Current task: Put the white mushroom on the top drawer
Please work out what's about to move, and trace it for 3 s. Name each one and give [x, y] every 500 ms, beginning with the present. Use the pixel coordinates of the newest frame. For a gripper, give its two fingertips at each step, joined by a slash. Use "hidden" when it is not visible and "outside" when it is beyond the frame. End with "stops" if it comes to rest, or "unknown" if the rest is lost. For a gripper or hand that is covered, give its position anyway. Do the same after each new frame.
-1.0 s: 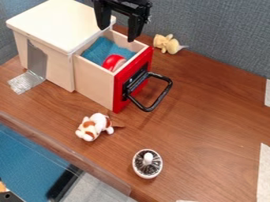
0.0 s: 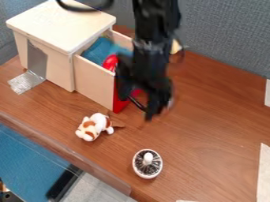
white toy mushroom: [147, 164] [146, 163] [145, 162] [140, 152] [130, 136] [121, 66] [93, 16]
black robot gripper: [122, 100]/[148, 120] [129, 123]/[149, 139] [136, 146]/[150, 159] [134, 145]/[145, 157] [126, 130]/[136, 139] [114, 61]/[126, 66] [86, 12]/[98, 16]

